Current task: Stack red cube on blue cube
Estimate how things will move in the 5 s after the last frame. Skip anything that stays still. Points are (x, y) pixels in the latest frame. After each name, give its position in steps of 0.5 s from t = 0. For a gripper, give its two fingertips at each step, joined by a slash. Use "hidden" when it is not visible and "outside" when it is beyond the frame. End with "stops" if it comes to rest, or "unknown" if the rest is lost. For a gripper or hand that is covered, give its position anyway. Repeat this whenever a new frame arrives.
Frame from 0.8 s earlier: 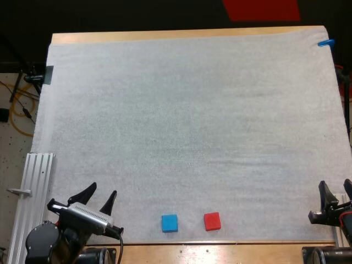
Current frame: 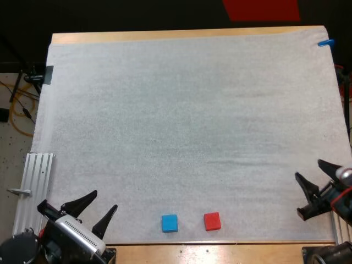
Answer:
robot's left gripper: (96, 197)/(115, 209) (110, 210)/(123, 229) (114, 225)/(124, 248) stops
robot's right gripper: (297, 179)/(317, 161) (263, 171)/(274, 146) (233, 187)/(236, 161) (220, 221)/(210, 192) (225, 232)/(212, 206) (218, 232)/(205, 208) (215, 224)/(204, 200) (211, 229)/(200, 205) (209, 226)/(203, 210) (200, 208)/(195, 191) (180, 206)/(176, 188)

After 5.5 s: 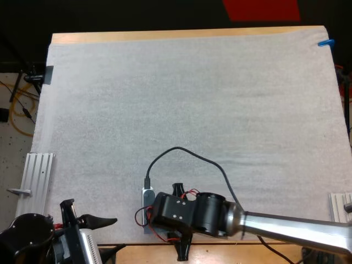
robot's left gripper: (113, 223)/(123, 245) (113, 223)/(123, 245) (113, 223)/(123, 245) (115, 218)/(125, 241) (124, 166)/(140, 184) (95, 116)/(115, 124) (81, 117)/(101, 122) (88, 141)/(110, 151) (87, 191)/(108, 202) (91, 204)/(111, 212) (97, 190)/(116, 197)
robot's right gripper: (169, 230)/(163, 213) (166, 227)/(160, 211) (167, 230)/(159, 209) (164, 219)/(159, 196) (188, 133)/(197, 112) (245, 91)/(260, 74) (307, 92)/(330, 79) (321, 136)/(347, 124) (328, 176)/outside (335, 181)/outside (329, 181)/outside

